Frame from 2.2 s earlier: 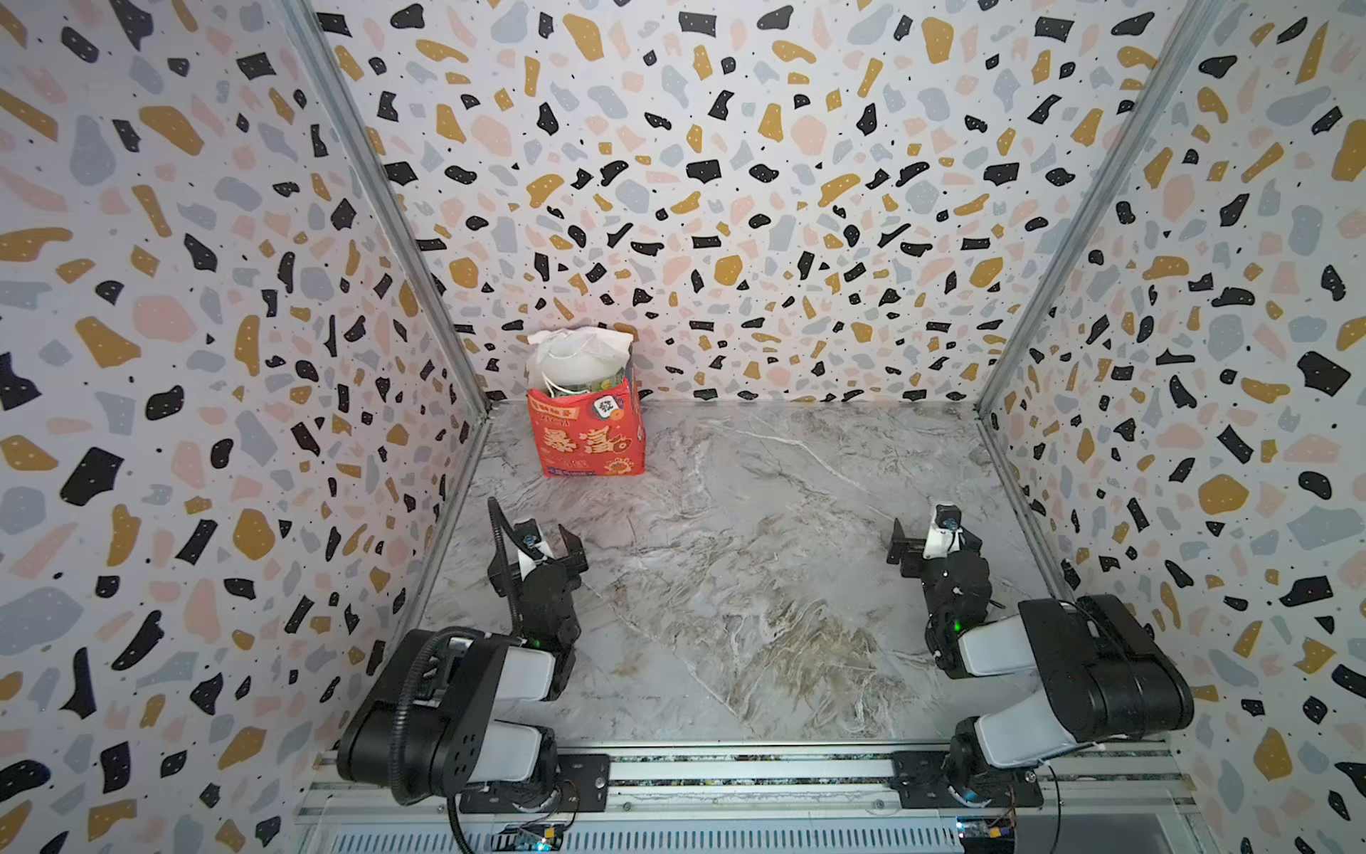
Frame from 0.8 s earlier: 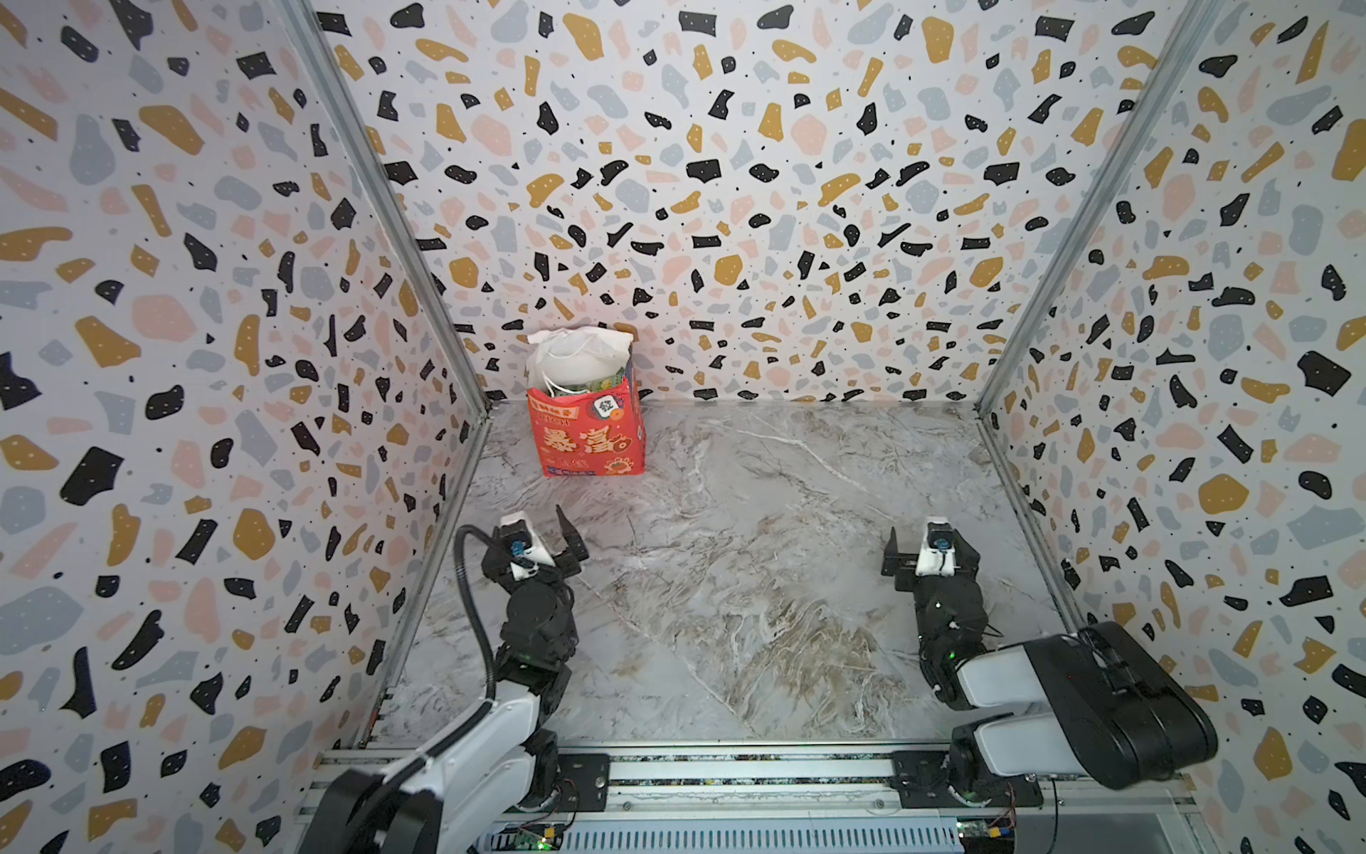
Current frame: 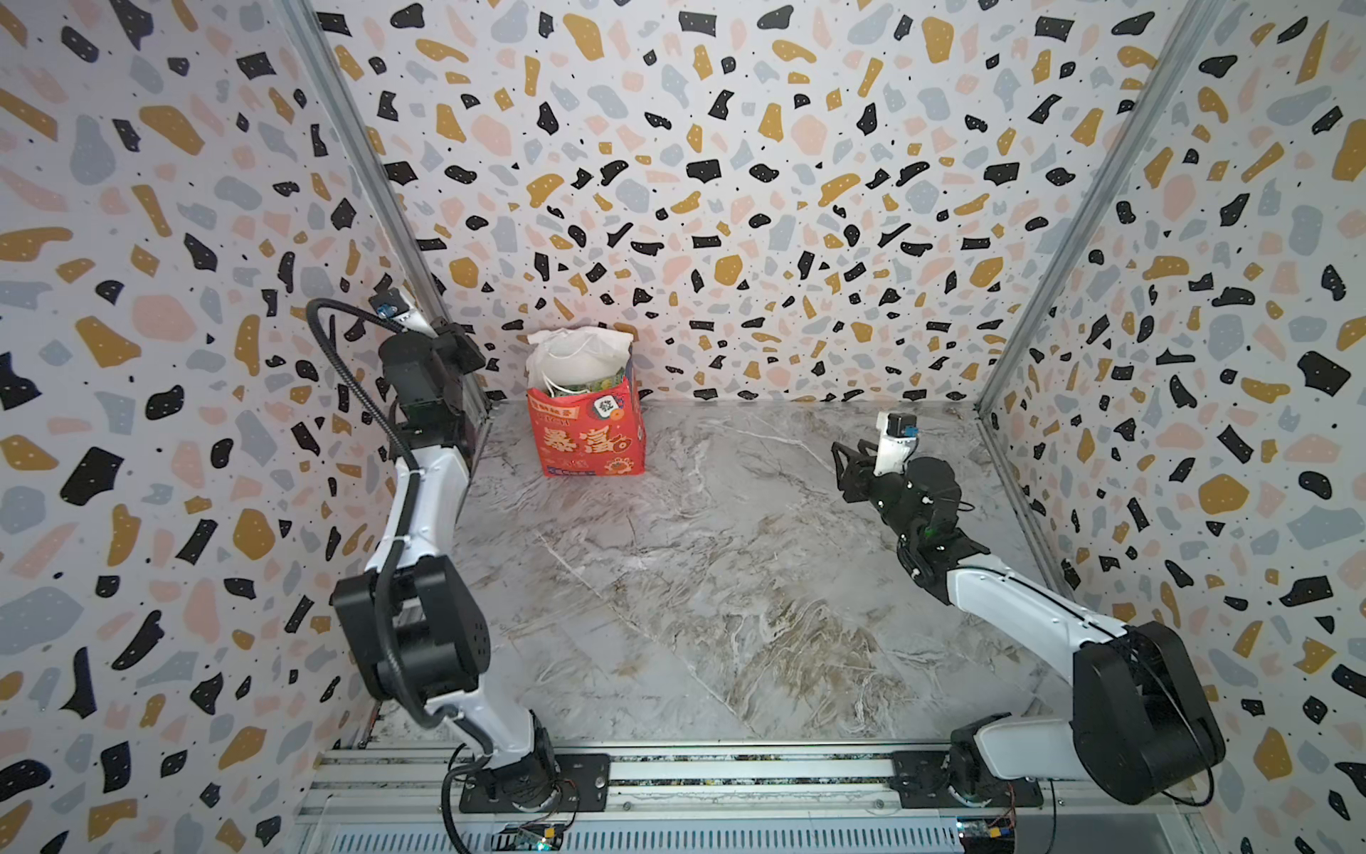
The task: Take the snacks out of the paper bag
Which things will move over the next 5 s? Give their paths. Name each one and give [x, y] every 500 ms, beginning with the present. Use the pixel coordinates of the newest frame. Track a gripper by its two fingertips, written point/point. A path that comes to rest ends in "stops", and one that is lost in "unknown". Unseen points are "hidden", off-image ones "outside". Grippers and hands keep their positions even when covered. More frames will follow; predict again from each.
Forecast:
red paper bag: [585, 406] [585, 406] [585, 406] [590, 406] [611, 404] [636, 401] [645, 401] [706, 400] [766, 408] [752, 418] [738, 429]
green and yellow snack packet: [583, 408] [583, 408] [583, 408] [590, 408] [613, 404] [640, 399] [649, 399] [711, 397] [771, 406] [756, 417] [741, 429]
robot's left gripper: [446, 323]/[447, 322] [512, 392]/[513, 392] [523, 409]/[524, 409] [543, 428]/[544, 428] [576, 431]/[577, 431] [586, 410]/[587, 410] [604, 413]/[605, 413] [665, 410]/[666, 410] [722, 428]/[723, 428] [713, 431]/[714, 431] [694, 439]/[695, 439]
robot's right gripper: [834, 445]/[858, 444] [789, 509]/[813, 498] [789, 508]/[814, 495] [791, 510]/[817, 496] [796, 501]/[824, 487] [797, 477]/[826, 465] [814, 446]/[842, 439] [830, 403]/[849, 406] [811, 403]/[826, 408] [798, 418]/[809, 422] [779, 453]/[791, 455]

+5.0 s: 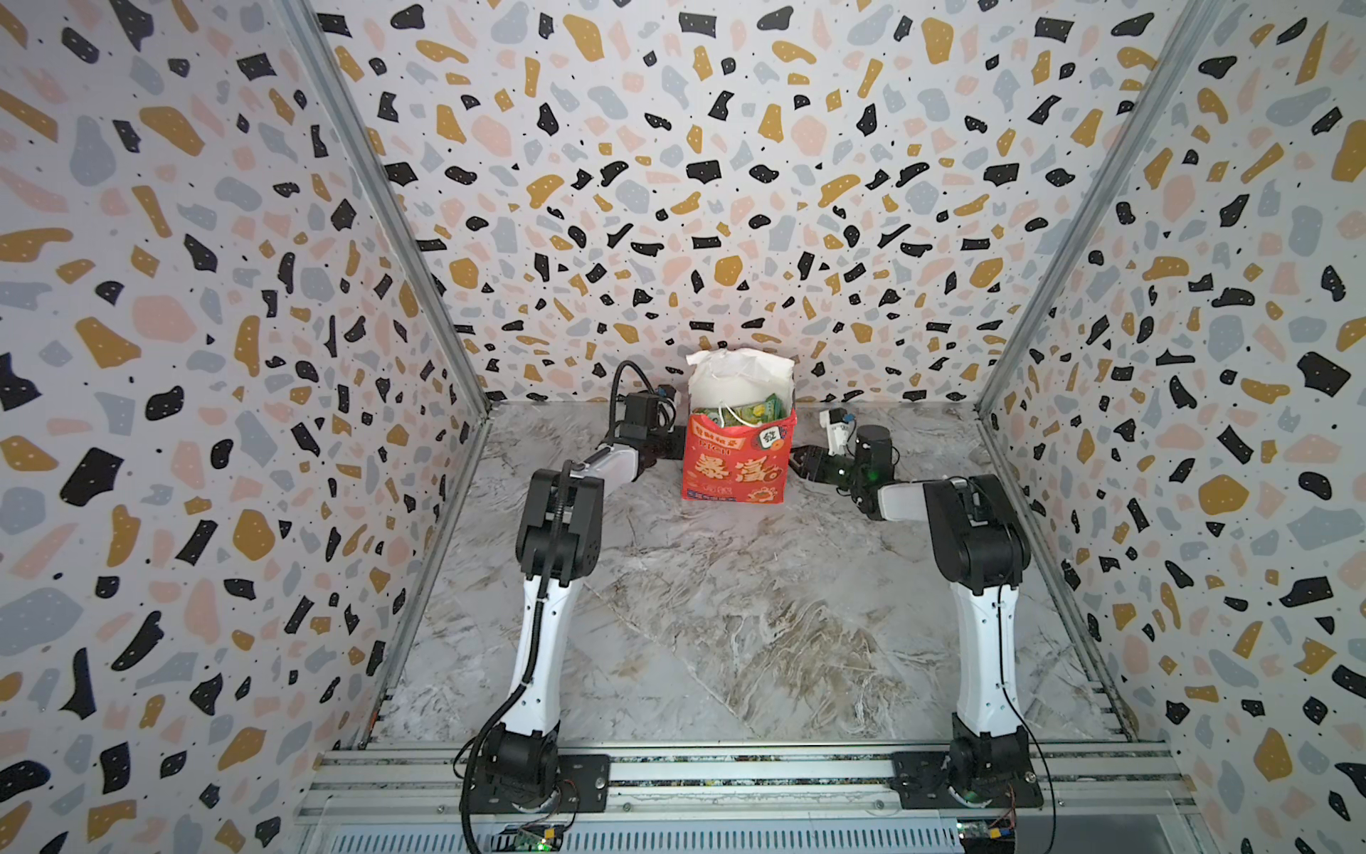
red paper bag: [738, 429] [738, 455] [736, 459] [736, 459] [736, 459] [736, 459] [736, 459] [736, 459] [736, 459] [739, 468] [742, 478]
green and yellow snack packet: [741, 429] [740, 456] [738, 461] [738, 461] [738, 461] [738, 461] [738, 461] [738, 461] [738, 461] [740, 471] [742, 484]
robot's left gripper: [694, 439]/[695, 439] [684, 474]/[685, 474] [636, 428]/[638, 428] [652, 319]/[678, 337] [689, 374]/[705, 397] [687, 364]/[705, 390] [694, 369]/[709, 396] [698, 381]/[711, 407] [719, 399]/[722, 408] [723, 407]/[724, 408] [723, 426]/[724, 427]
robot's right gripper: [779, 453]/[791, 455] [780, 474]/[793, 475] [794, 458]/[809, 459] [807, 497]/[831, 489] [809, 502]/[835, 491] [807, 503]/[833, 491] [804, 506]/[830, 492] [805, 504]/[831, 491] [805, 505]/[831, 491] [804, 505]/[830, 491] [813, 489]/[839, 476]

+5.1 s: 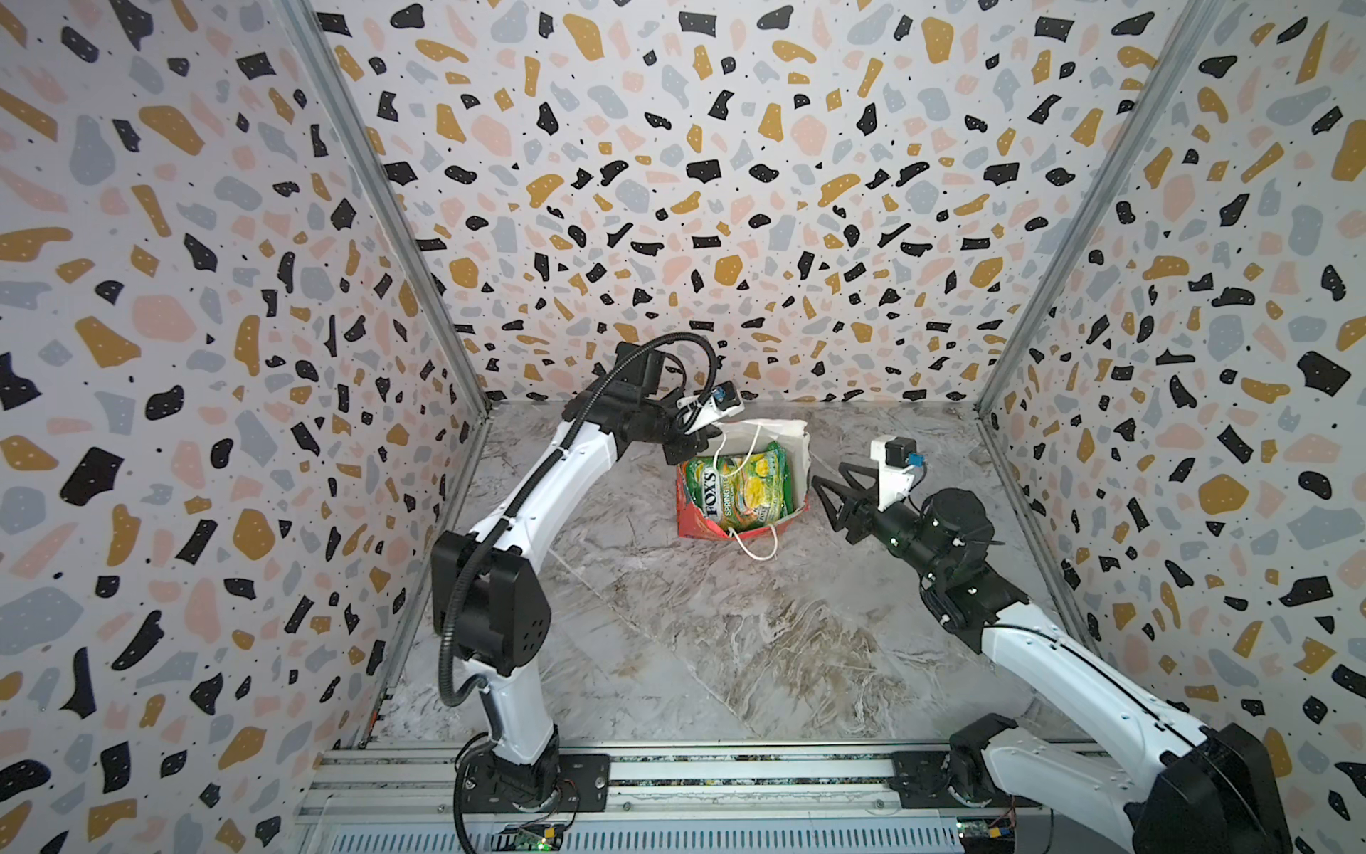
red paper bag: [743, 480] [741, 494] [739, 508] [743, 514] stops
green and yellow snack packet: [743, 487] [741, 501] [739, 515] [745, 518] [756, 520] [758, 521] [758, 521] [758, 521] [759, 514] stops
robot's left gripper: [722, 434]/[723, 436] [730, 460]/[731, 461] [733, 460]/[734, 461] [738, 462]/[738, 463] [748, 469]/[749, 470] [749, 469]/[750, 470] [748, 467]/[749, 468] [746, 463]/[747, 465] stops
robot's right gripper: [813, 480]/[837, 468] [771, 496]/[792, 485] [752, 499]/[769, 493] [745, 514]/[766, 510] [761, 502]/[795, 500] [754, 501]/[777, 498] [757, 489]/[763, 488] [738, 512]/[777, 503] [728, 503]/[770, 495] [731, 507]/[771, 495] [735, 530]/[775, 512]

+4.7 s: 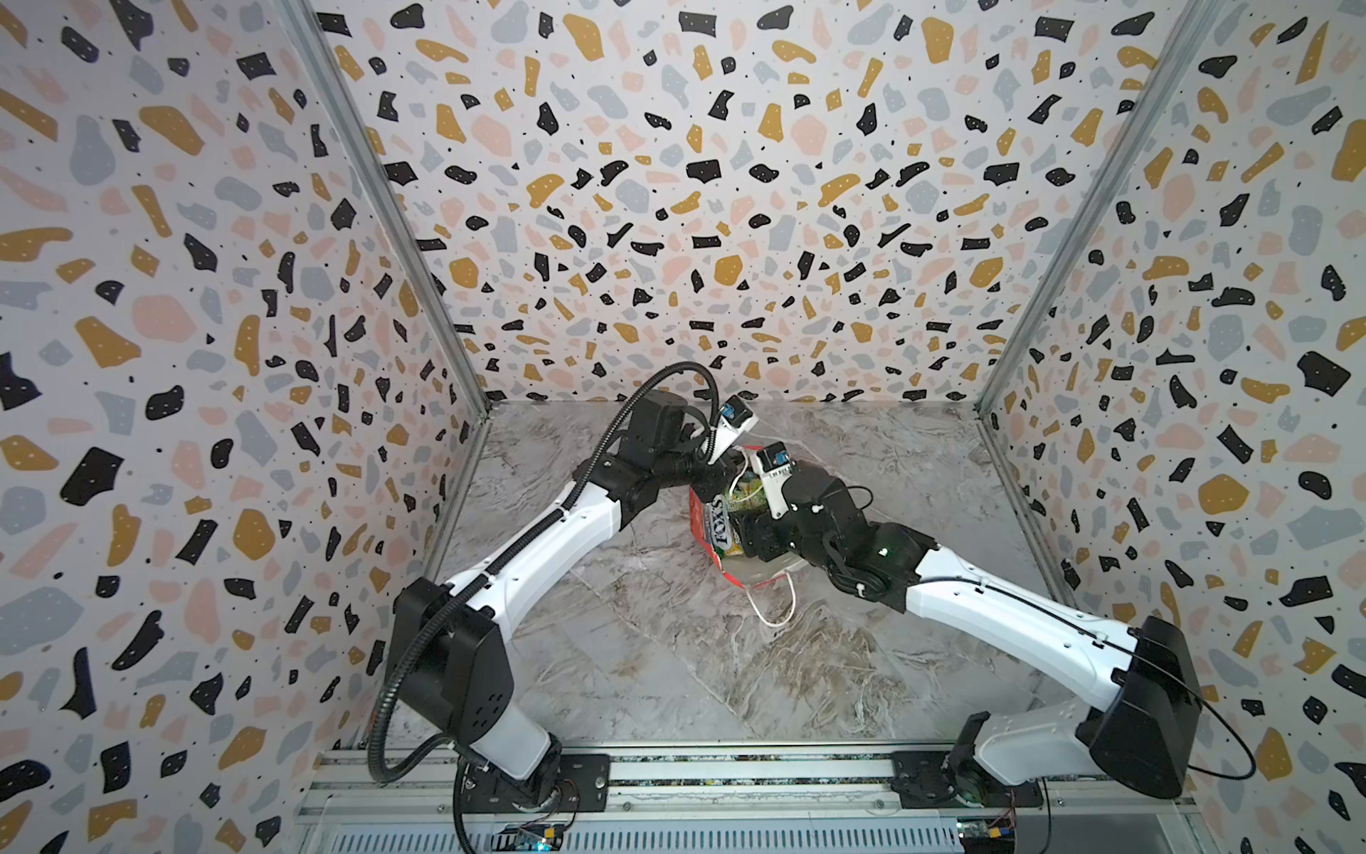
robot's right gripper: [732, 515]/[771, 499] [731, 537]/[773, 519] [730, 528]/[773, 515] [745, 507]/[752, 505] [749, 505]/[750, 505] [760, 489]/[760, 488] [739, 516]/[781, 500] [727, 516]/[771, 502] [744, 497]/[750, 495] [742, 495]/[743, 494] [739, 498]/[767, 489]

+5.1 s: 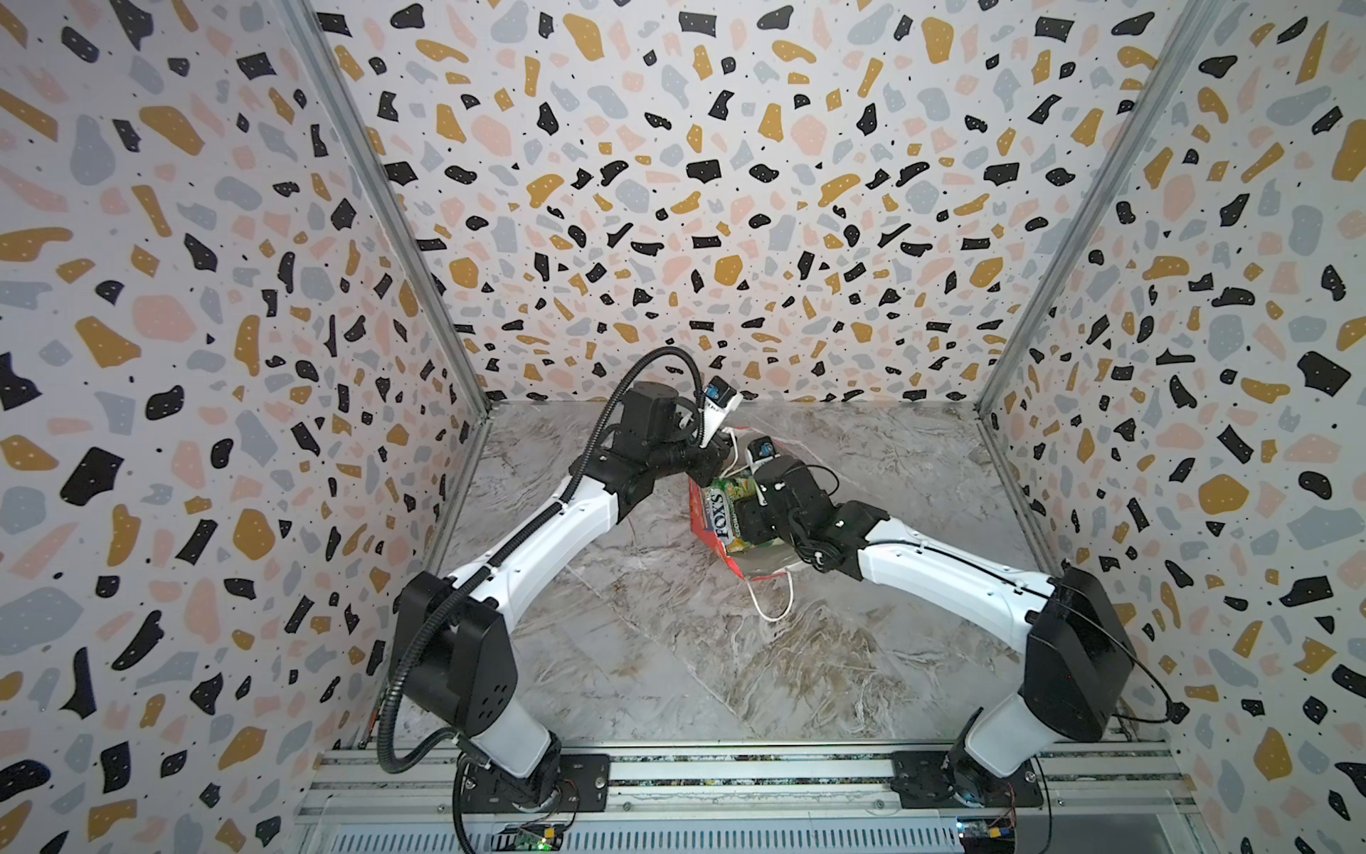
green and yellow snack packet: [762, 497] [762, 497] [762, 497] [764, 494] [764, 489] [764, 489] [764, 488] [762, 486] stops
robot's right gripper: [736, 506]/[772, 495] [743, 504]/[773, 494] [761, 493]/[797, 483] [768, 489]/[805, 481] [788, 494]/[797, 493] [789, 485]/[790, 485] [791, 469]/[793, 468] [778, 479]/[809, 472] [782, 461]/[799, 458] [778, 454]/[779, 454] [780, 466]/[780, 466]

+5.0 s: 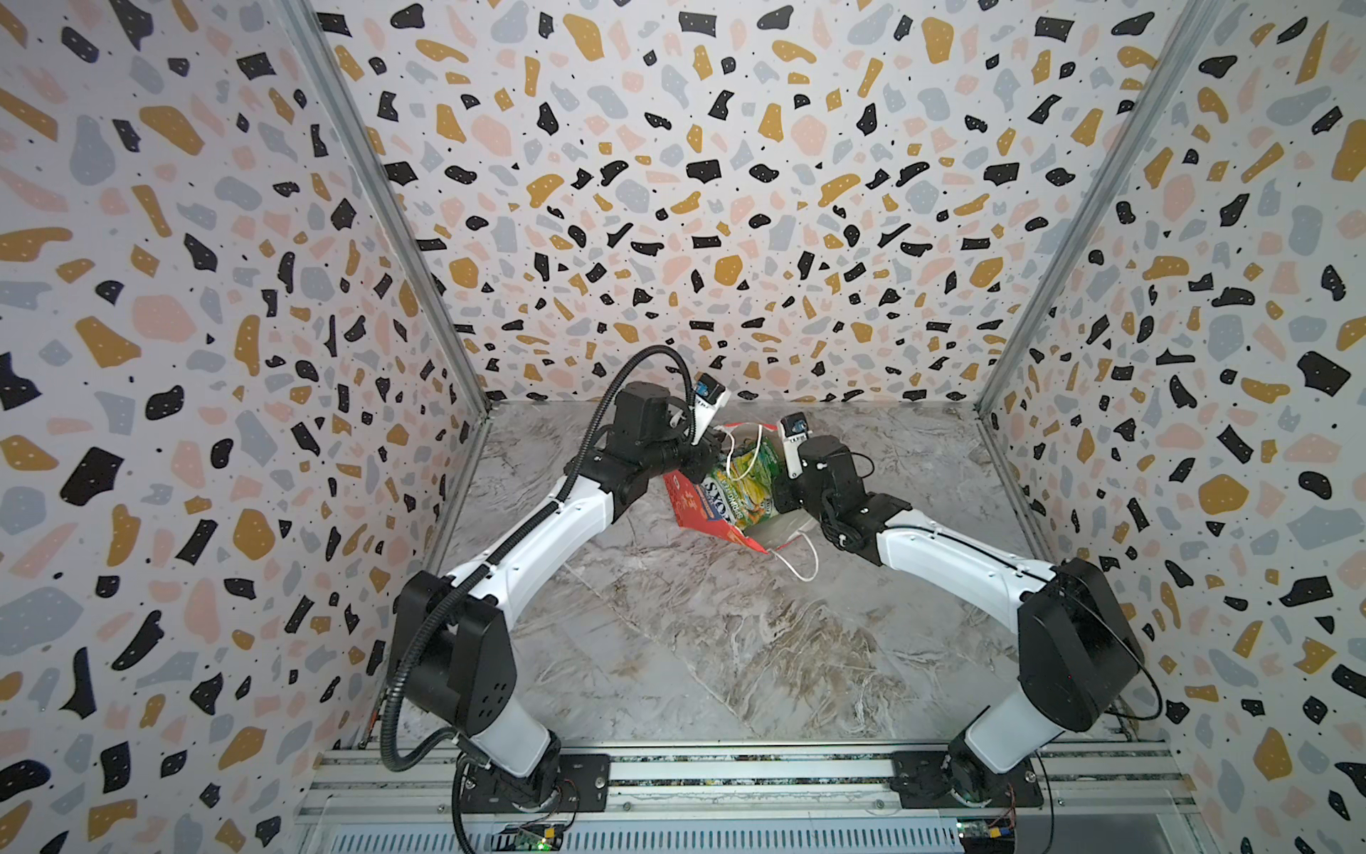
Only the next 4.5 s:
green and yellow snack packet: [762, 476] [768, 476] [784, 461] [859, 439] [947, 425] [942, 458] [937, 490] [930, 501] stops
robot's right gripper: [780, 466]/[780, 466] [793, 462]/[794, 462] [809, 440]/[809, 440] [881, 404]/[882, 404] [943, 405]/[944, 405] [943, 466]/[943, 466] [955, 468]/[956, 469] [918, 460]/[919, 461] [899, 455]/[921, 466] [966, 531]/[973, 543]

